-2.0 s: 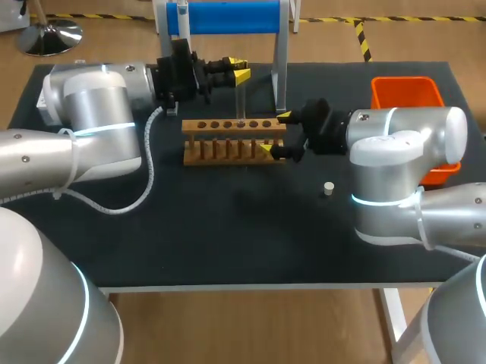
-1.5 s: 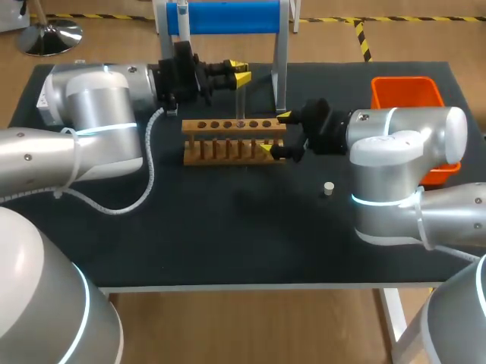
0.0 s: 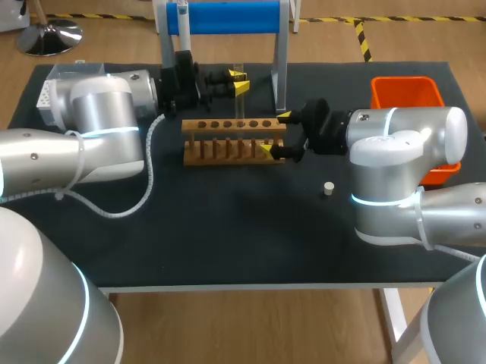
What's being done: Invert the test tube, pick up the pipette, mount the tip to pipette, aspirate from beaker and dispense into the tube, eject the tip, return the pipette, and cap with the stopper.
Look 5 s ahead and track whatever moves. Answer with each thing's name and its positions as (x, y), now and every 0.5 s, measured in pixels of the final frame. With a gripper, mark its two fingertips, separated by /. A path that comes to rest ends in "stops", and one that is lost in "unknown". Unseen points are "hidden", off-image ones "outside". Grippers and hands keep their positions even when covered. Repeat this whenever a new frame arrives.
glass test tube: (239, 101) (240, 104) (240, 107) (240, 110) (240, 113) stops
robot's left gripper: (247, 77)/(249, 82) (247, 81)/(249, 86) (247, 85)/(249, 90) (246, 90)/(249, 95) (246, 91)/(248, 97) (237, 79)/(246, 100) (199, 84)/(214, 106) (168, 97)/(188, 119) (166, 97)/(187, 120) (86, 105)/(116, 122) (27, 115)/(64, 128)

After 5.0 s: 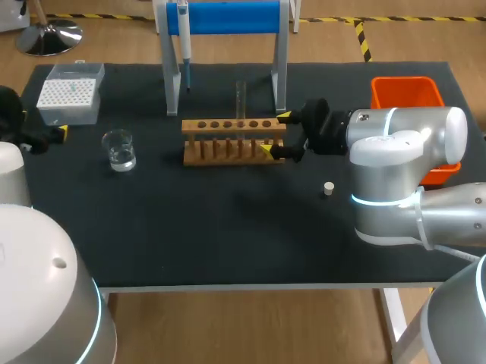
robot's left gripper: (27, 115)/(64, 128) (15, 111)/(54, 123) (17, 110)/(56, 122) (9, 102)/(47, 113) (8, 86)/(44, 96) (24, 80)/(57, 88) (36, 80)/(68, 86) (47, 81)/(78, 87) (57, 81)/(82, 86) (64, 82)/(78, 84) (66, 84)/(78, 85)

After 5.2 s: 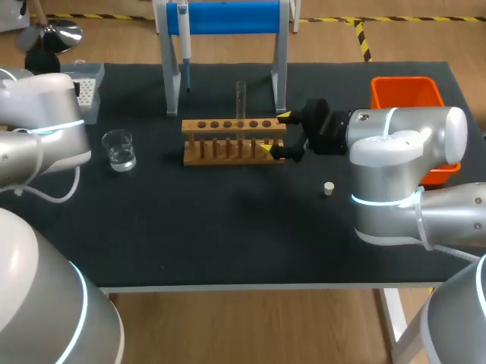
blue pipette tip: hidden hidden hidden hidden hidden hidden (85, 67) (78, 66) (115, 74) (170, 86) (190, 92)
robot's left gripper: (67, 83)/(78, 85) (68, 84)/(78, 86) (73, 85)/(75, 85) (70, 78)/(72, 79) (65, 67)/(67, 68) (65, 52)/(68, 52) (95, 51)/(97, 53) (78, 53)/(80, 54) (121, 61)/(121, 63) (174, 72)/(175, 75) (221, 91)/(221, 94)

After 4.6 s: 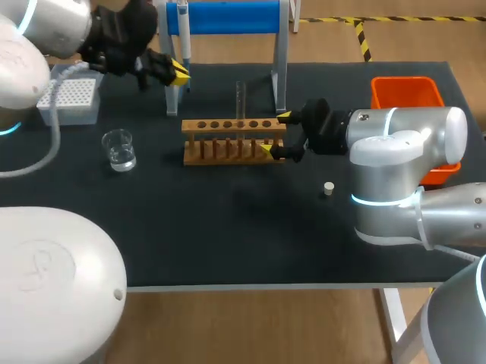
blue pipette tip: (181, 88) (192, 93) (204, 98) (216, 103) (218, 105) stops
robot's left gripper: (186, 75)/(187, 78) (223, 87)/(223, 89) (222, 90)/(223, 93) (222, 89)/(222, 92) (223, 93)/(223, 95) stops
robot's right gripper: (260, 147)/(275, 121) (260, 147)/(275, 121) (260, 147)/(275, 121) (260, 147)/(275, 121) (260, 147)/(275, 121) (260, 147)/(275, 121) (270, 138)/(283, 111) (290, 131)/(293, 99) (291, 133)/(287, 101) (259, 132)/(256, 101) (233, 129)/(233, 102)

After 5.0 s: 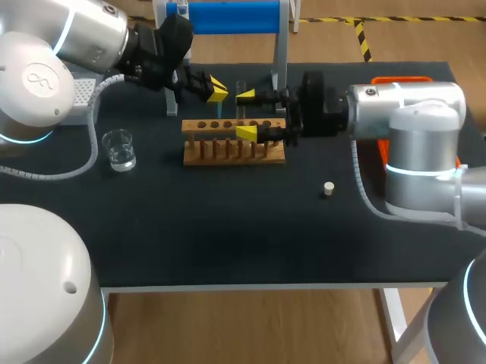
blue pipette tip: (219, 105) (219, 105) (219, 105) (219, 105) (219, 105) (261, 112) (302, 119) (351, 128) (372, 138) (377, 140) (377, 140)
robot's left gripper: (226, 92)/(226, 94) (226, 92)/(226, 94) (226, 92)/(226, 94) (226, 92)/(226, 94) (226, 92)/(226, 94) (223, 82)/(229, 105) (222, 79)/(230, 108) (222, 79)/(231, 108) (222, 79)/(231, 108) (222, 79)/(231, 108) (201, 73)/(215, 99)
robot's right gripper: (233, 129)/(233, 102) (216, 124)/(217, 99) (208, 117)/(208, 100) (204, 114)/(205, 101) (205, 107)/(205, 105) (224, 113)/(224, 111) (282, 118)/(282, 116) (341, 131)/(341, 129) (363, 140)/(363, 138) stops

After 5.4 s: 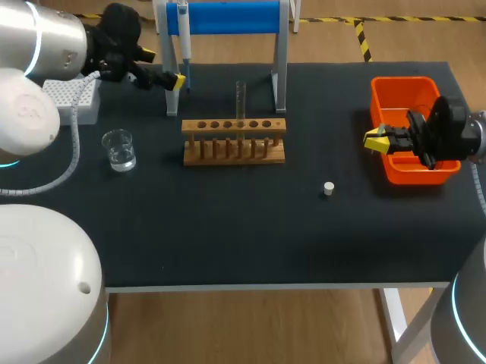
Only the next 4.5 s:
robot's left gripper: (158, 58)/(183, 79) (138, 43)/(171, 57) (134, 34)/(172, 45) (137, 32)/(177, 39) (145, 30)/(185, 35) (153, 27)/(191, 32) (159, 24)/(195, 29) (169, 21)/(190, 24) (172, 19)/(189, 21) (172, 18)/(188, 20)

